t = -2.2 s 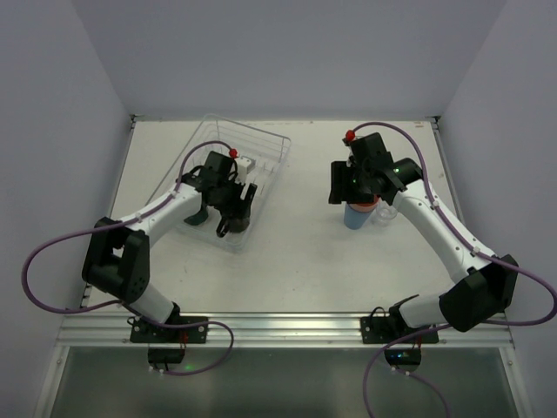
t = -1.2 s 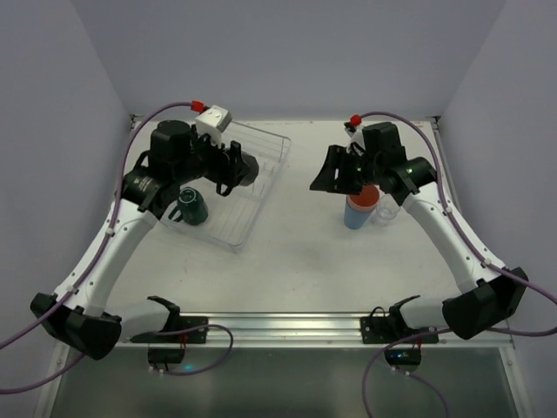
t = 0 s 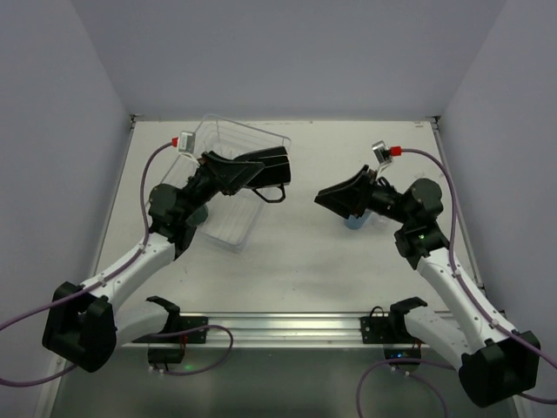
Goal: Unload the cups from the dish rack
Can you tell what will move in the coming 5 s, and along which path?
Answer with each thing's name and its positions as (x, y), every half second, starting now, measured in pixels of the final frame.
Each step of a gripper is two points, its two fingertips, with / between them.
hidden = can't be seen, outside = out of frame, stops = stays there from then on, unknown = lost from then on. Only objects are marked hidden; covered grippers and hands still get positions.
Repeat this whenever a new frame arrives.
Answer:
black mug: (265, 170) (258, 166) (264, 168) (266, 169) (268, 168) (271, 164) (271, 162) (271, 163) (272, 163) (273, 159) (288, 159)
robot's left gripper: (263, 162)/(263, 163) (260, 161)/(254, 159) (267, 165)/(262, 160) (267, 165)/(261, 161) (270, 166)/(264, 161) (272, 162)/(266, 157) (271, 160)/(265, 155) (271, 163)/(265, 158) (272, 166)/(266, 161) (287, 184)/(281, 181) (277, 189)/(273, 193)
robot's right gripper: (316, 198)/(318, 193) (296, 193)/(297, 189) (286, 187)/(285, 183) (292, 189)/(294, 185) (286, 189)/(287, 186) (280, 186)/(280, 185) (279, 183)/(279, 182) (279, 182)/(279, 181) (278, 183)/(278, 183) (281, 179)/(281, 178) (292, 179)/(293, 178)

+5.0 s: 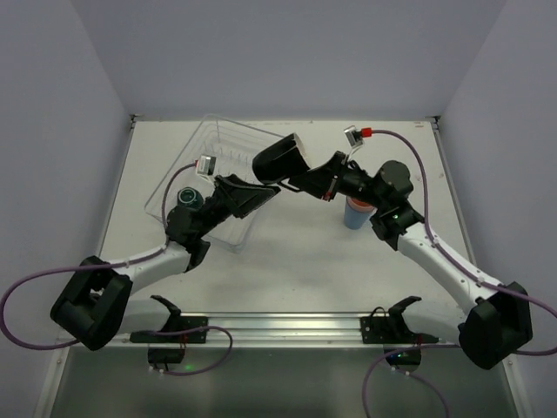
black mug: (281, 160) (358, 151) (414, 184) (426, 215) stops
dark green mug: (191, 206) (191, 206) (191, 206) (191, 206) (191, 206) (191, 206) (191, 206) (191, 206) (191, 205) (200, 201) (212, 198)
robot's left gripper: (279, 188)/(275, 191) (237, 164)/(254, 173) (220, 177)/(246, 174) (184, 163)/(214, 152) (168, 168)/(196, 154) (166, 178)/(194, 165) (163, 191)/(194, 185) (170, 206)/(200, 205) (175, 202)/(203, 202) (186, 198)/(209, 192) (202, 192)/(228, 188)
robot's right gripper: (290, 179)/(291, 178) (355, 167)/(358, 168) (418, 200)/(422, 203) (419, 226)/(422, 229) (415, 228)/(418, 231) (404, 214)/(427, 232) (384, 205)/(412, 223) (385, 206)/(413, 223) (379, 206)/(407, 221) (372, 208)/(400, 223) (370, 210)/(397, 224)

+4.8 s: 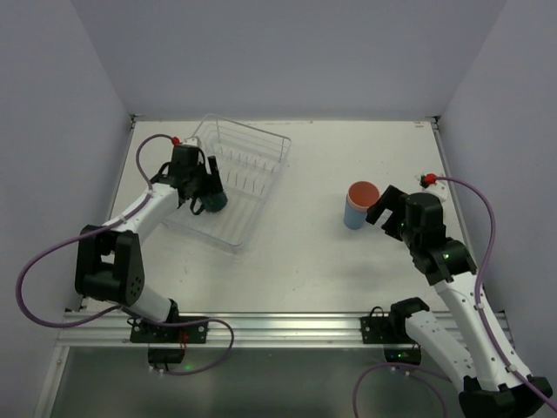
robot's left gripper: (198, 193)/(221, 187) (201, 189)/(229, 190) (210, 184)/(236, 192) (209, 187)/(233, 196) (208, 187)/(232, 196) (209, 188)/(230, 196) (206, 188)/(228, 194) (205, 191)/(228, 193) (204, 187)/(227, 187) (202, 195)/(229, 196) (201, 195)/(228, 197)
robot's right gripper: (371, 209)/(398, 223) (367, 210)/(395, 224) (365, 210)/(393, 223) (363, 211)/(390, 224) (362, 214)/(389, 226) (360, 213)/(387, 226) (359, 214)/(386, 226) (356, 215)/(384, 226) (355, 216)/(382, 227) stops

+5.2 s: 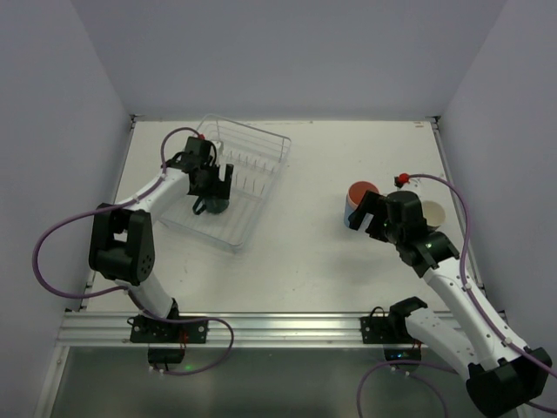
dark green mug: (213, 199) (212, 199) (212, 185) (218, 150) (237, 146) (243, 151) (244, 157) (245, 162) (246, 162) (249, 160) (250, 159)
robot's left gripper: (200, 194)/(228, 197) (203, 193)/(226, 196) (202, 174)/(226, 176) (203, 141)/(228, 141) (235, 141)/(248, 140) (247, 147)/(246, 147) (251, 152)/(244, 153) (253, 162)/(242, 155) (254, 164)/(240, 154) (258, 164)/(243, 152) (259, 162)/(243, 152)
robot's right gripper: (351, 217)/(379, 227) (350, 217)/(377, 227) (343, 216)/(370, 225) (338, 212)/(364, 219) (325, 204)/(346, 207) (307, 202)/(324, 199) (281, 198)/(295, 189) (273, 193)/(285, 175) (264, 193)/(270, 178) (260, 187)/(263, 178) (260, 180)/(261, 177)

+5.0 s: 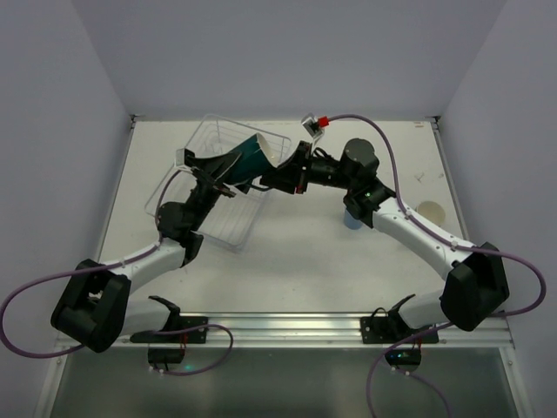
dark green mug: (250, 159) (252, 162) (255, 169) (265, 172) (279, 174) (309, 167) (372, 159) (428, 168) hidden hidden hidden
robot's left gripper: (259, 163)/(243, 152) (256, 164)/(240, 154) (265, 178)/(249, 168) (269, 189)/(257, 181) (274, 194)/(263, 187) (276, 195)/(264, 191) (277, 200)/(269, 199) (277, 200)/(270, 202) (272, 201)/(265, 206) (274, 203)/(269, 205) (276, 204)/(271, 205)
robot's right gripper: (260, 180)/(261, 178) (258, 178)/(259, 176) (265, 184)/(267, 183) (275, 193)/(277, 191) (290, 192)/(291, 191) (312, 186)/(313, 184) (372, 177)/(375, 178) (419, 186)/(423, 189) (437, 199)/(440, 203) (431, 200)/(434, 203) (429, 203)/(432, 207)

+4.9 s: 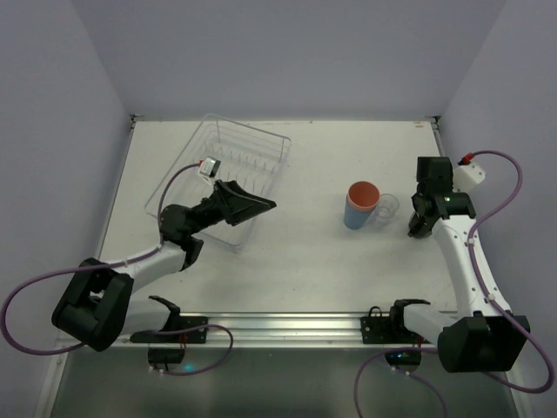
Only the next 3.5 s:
robot's left gripper: (275, 203)/(270, 205) (276, 207)/(272, 206) (277, 208)/(273, 206) (277, 213)/(273, 209) (277, 215)/(274, 210) (277, 215)/(273, 210) (275, 201)/(276, 203) (263, 206)/(274, 208)
robot's right gripper: (429, 202)/(432, 205) (431, 210)/(434, 213) (431, 211)/(434, 215) (428, 209)/(431, 212) (424, 202)/(437, 215) (413, 196)/(434, 216) (411, 205)/(437, 229) (372, 222)/(397, 238)

